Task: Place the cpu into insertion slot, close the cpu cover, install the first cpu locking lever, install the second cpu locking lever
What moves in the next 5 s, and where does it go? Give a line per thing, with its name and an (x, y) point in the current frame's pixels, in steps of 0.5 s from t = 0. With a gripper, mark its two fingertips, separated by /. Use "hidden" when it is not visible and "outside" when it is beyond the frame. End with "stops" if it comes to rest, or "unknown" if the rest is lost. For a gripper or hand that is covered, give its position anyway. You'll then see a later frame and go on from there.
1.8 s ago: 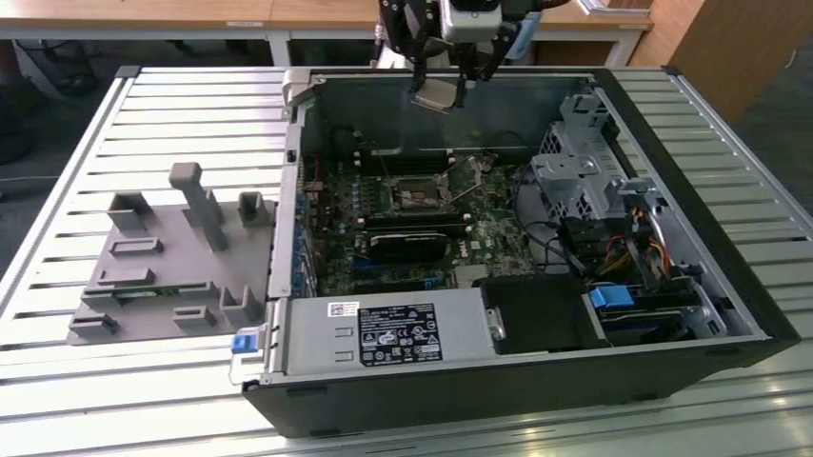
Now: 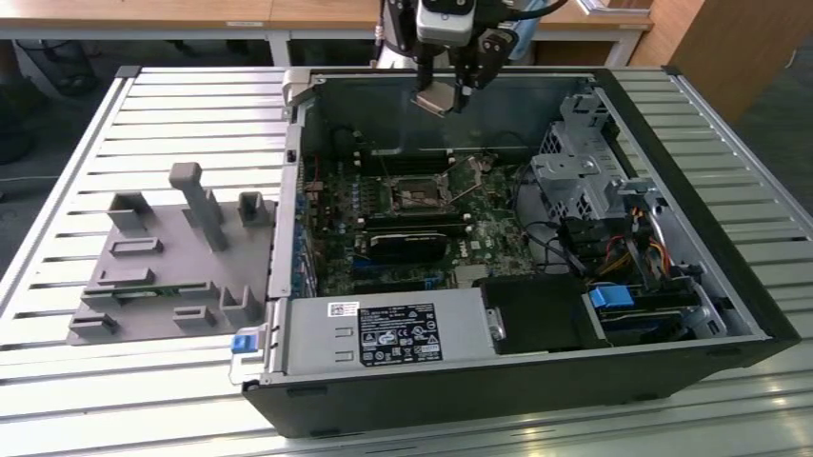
gripper: (459, 110)/(428, 93) (459, 112)/(429, 93) (459, 114)/(431, 94) (458, 116)/(433, 95) (458, 118)/(434, 96) (457, 119)/(435, 97) (456, 121)/(436, 98) (456, 122)/(438, 99) stops

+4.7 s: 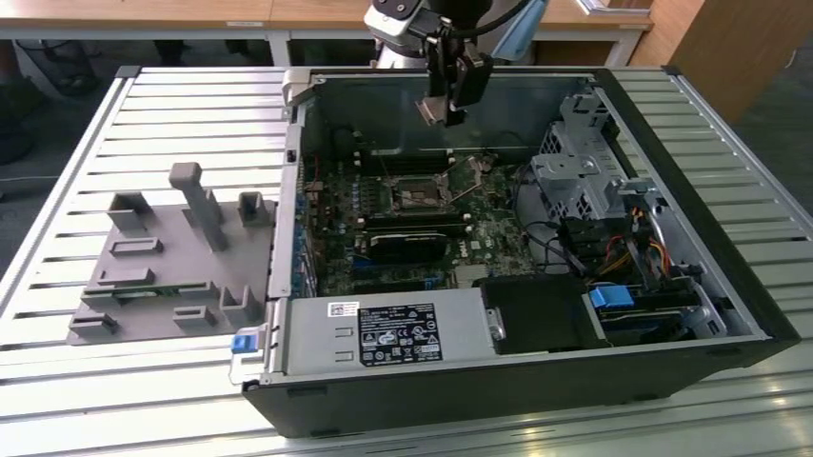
square silver CPU chip: (437, 109) (437, 111) (437, 112) (437, 113) (437, 114) (437, 117) (437, 120) (436, 124) (435, 130) (433, 134) (432, 137)
gripper: (454, 126)/(440, 102) (453, 128)/(441, 104) (451, 130)/(442, 105) (450, 131)/(443, 107) (449, 132)/(444, 108) (448, 134)/(443, 109) (446, 138)/(441, 113) (445, 142)/(439, 118) (444, 147)/(438, 123) (443, 152)/(437, 128) (441, 155)/(435, 131)

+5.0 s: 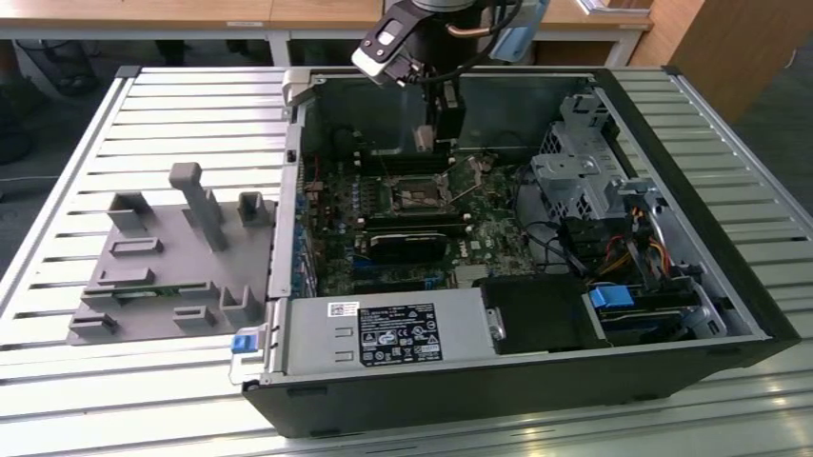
square silver CPU chip: (432, 137) (430, 139) (429, 142) (429, 145) (428, 149) (426, 152) (425, 156) (423, 160) (422, 164) stops
gripper: (441, 155)/(435, 131) (440, 157)/(434, 133) (439, 159)/(433, 135) (438, 163)/(431, 139) (437, 166)/(431, 142) (436, 169)/(430, 145) (432, 174)/(427, 150) (430, 177)/(426, 154) (429, 182)/(425, 158) (428, 185)/(424, 162) (427, 189)/(423, 166)

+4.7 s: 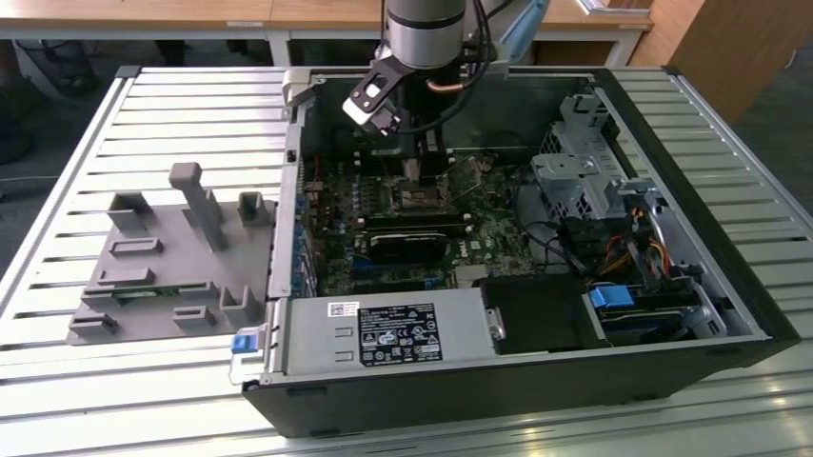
square silver CPU chip: (420, 169) (420, 171) (419, 173) (419, 175) (419, 178) (419, 180) (418, 183) (418, 185) stops
gripper: (427, 187)/(424, 164) (426, 190)/(423, 167) (426, 191)/(422, 168) (425, 194)/(422, 171) (425, 196)/(421, 173) (425, 198)/(421, 175) (424, 200)/(421, 177) (424, 202)/(420, 179) stops

